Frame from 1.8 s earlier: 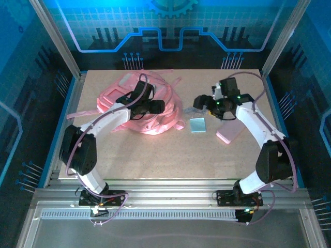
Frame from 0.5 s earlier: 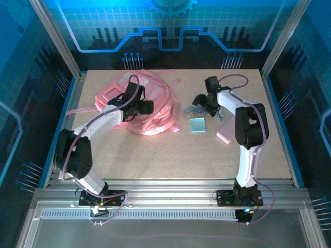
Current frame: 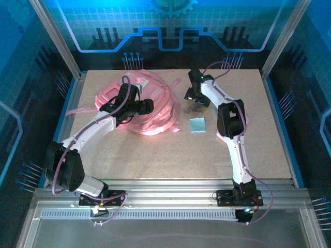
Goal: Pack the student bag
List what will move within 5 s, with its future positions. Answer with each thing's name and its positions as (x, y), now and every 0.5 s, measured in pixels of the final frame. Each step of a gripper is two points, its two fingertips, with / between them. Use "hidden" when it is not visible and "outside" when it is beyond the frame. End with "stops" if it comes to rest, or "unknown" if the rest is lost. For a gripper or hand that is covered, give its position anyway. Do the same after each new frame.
clear plastic stationery packet: (196, 109) (210, 118) (214, 115) (217, 112) (219, 109) (220, 106) (219, 106) stops
light blue sticky note pad: (198, 125) (202, 134) stops
pink pencil case: (233, 128) (234, 129) (238, 130) (241, 131) stops
small grey wrapped stationery item: (220, 114) (227, 115) (231, 114) (235, 114) (238, 112) (241, 110) hidden hidden hidden hidden (241, 110)
robot's right gripper: (190, 100)/(204, 105) (210, 113)/(218, 113) (208, 114)/(223, 121) (206, 116)/(220, 126) (209, 108)/(223, 117) (209, 90)/(223, 95) (211, 101)/(226, 103) (202, 113)/(219, 112) (207, 110)/(223, 109) (209, 112)/(220, 112) (211, 111)/(217, 111)

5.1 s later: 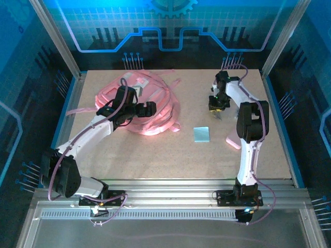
pink backpack: (139, 102) (139, 102) (138, 102) (137, 100) (136, 100) (135, 100) (140, 103) (146, 106) stops
clear plastic stationery packet: (217, 107) (216, 106) (215, 110) (211, 107) (206, 106) (193, 107) hidden hidden hidden hidden hidden
robot's left gripper: (137, 107)/(153, 107) (141, 108)/(157, 112) (144, 105)/(159, 111) (146, 102)/(157, 106) (144, 100)/(152, 103) (147, 98)/(147, 98) (154, 93)/(154, 93) (152, 89)/(153, 89) (152, 90)/(152, 90) stops
robot's right gripper: (212, 110)/(215, 110) (212, 109)/(215, 109) (212, 115)/(215, 116) (208, 112)/(211, 113) (204, 112)/(206, 112) (190, 110)/(192, 111) (162, 105)/(164, 106) (136, 106)/(145, 112) (179, 95)/(190, 100) (232, 120)/(250, 128) (233, 126)/(249, 135)

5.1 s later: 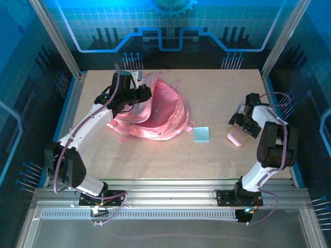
pink backpack: (147, 106) (147, 106) (147, 106) (147, 106) (147, 106) (147, 106) (148, 107) (149, 107) (147, 105) (150, 101) (154, 100)
pink pencil case: (243, 129) (244, 130) (241, 127) (209, 120) (178, 113) (153, 107) hidden hidden hidden hidden hidden
robot's left gripper: (151, 92)/(151, 92) (150, 92)/(150, 92) (149, 91)/(149, 91) (148, 90)/(148, 90) (149, 91)/(149, 91) (148, 90)/(148, 90) (153, 93)/(156, 91) (130, 102)/(144, 95) (117, 127)/(127, 115) (124, 120)/(129, 110) (133, 111)/(133, 111)
robot's right gripper: (233, 126)/(249, 135) (232, 129)/(247, 138) (230, 125)/(243, 134) (180, 113)/(192, 118) (152, 101)/(164, 107) (147, 101)/(161, 107) (169, 106)/(184, 109) (156, 131)/(169, 131) (163, 123)/(173, 125) (168, 116)/(177, 118) (151, 123)/(159, 123)

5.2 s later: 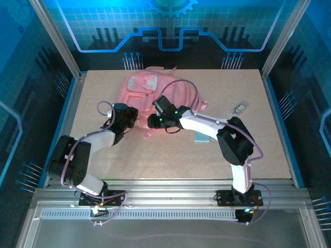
robot's left gripper: (136, 111)/(136, 110) (136, 112)/(136, 111) (135, 111)/(135, 110) (135, 110)/(136, 110) (138, 110)/(138, 110) (138, 110)/(138, 110) (137, 110)/(137, 110) (136, 107)/(136, 107) (134, 97)/(138, 89) (137, 117)/(143, 103) (148, 111)/(148, 111)
robot's right gripper: (150, 123)/(157, 123) (157, 123)/(157, 123) (167, 121)/(167, 121) (169, 124)/(172, 124) (158, 121)/(166, 121) (162, 122)/(162, 122) (169, 121)/(169, 121) (191, 118)/(191, 118) (188, 116)/(188, 116) (160, 119)/(160, 119) (162, 122)/(162, 122)

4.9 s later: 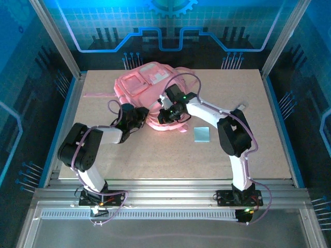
pink backpack: (154, 96) (157, 100) (159, 104) (162, 102) stops
robot's left gripper: (147, 113)/(148, 111) (149, 113)/(149, 113) (145, 118)/(146, 117) (133, 104)/(142, 94) (126, 116)/(136, 104) (139, 128)/(144, 120) (143, 125)/(143, 125) (141, 123)/(141, 123) (135, 128)/(143, 119) (133, 124)/(137, 121) (141, 127)/(143, 125)
robot's right gripper: (159, 123)/(159, 123) (177, 117)/(177, 117) (194, 116)/(194, 116) (173, 129)/(173, 129) (159, 126)/(159, 126) (159, 128)/(159, 128) (170, 127)/(170, 127) (189, 105)/(189, 105) (187, 107)/(199, 105) (164, 112)/(178, 110) (157, 114)/(170, 112)

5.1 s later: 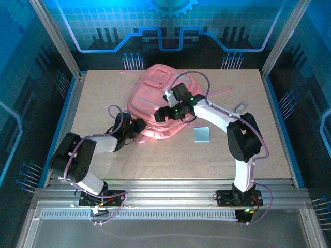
pink backpack: (164, 102) (168, 100) (167, 100) (166, 100) (166, 100) (166, 100) (164, 102) (161, 107) (159, 108) stops
robot's left gripper: (142, 126)/(145, 124) (145, 126)/(150, 121) (156, 124)/(165, 121) (162, 120)/(172, 119) (166, 119)/(166, 119) (165, 118)/(166, 118) (154, 118)/(155, 118) (159, 119)/(159, 119) (172, 124)/(172, 124) (173, 124)/(173, 124) (156, 127)/(156, 127)
robot's right gripper: (156, 119)/(170, 117) (166, 121)/(179, 120) (174, 105)/(181, 106) (174, 106)/(175, 106) (174, 105)/(174, 105) (175, 103)/(175, 103) (175, 103)/(175, 103) (174, 94)/(178, 95) (185, 103)/(193, 107) (179, 113)/(179, 114) (178, 106)/(178, 106)

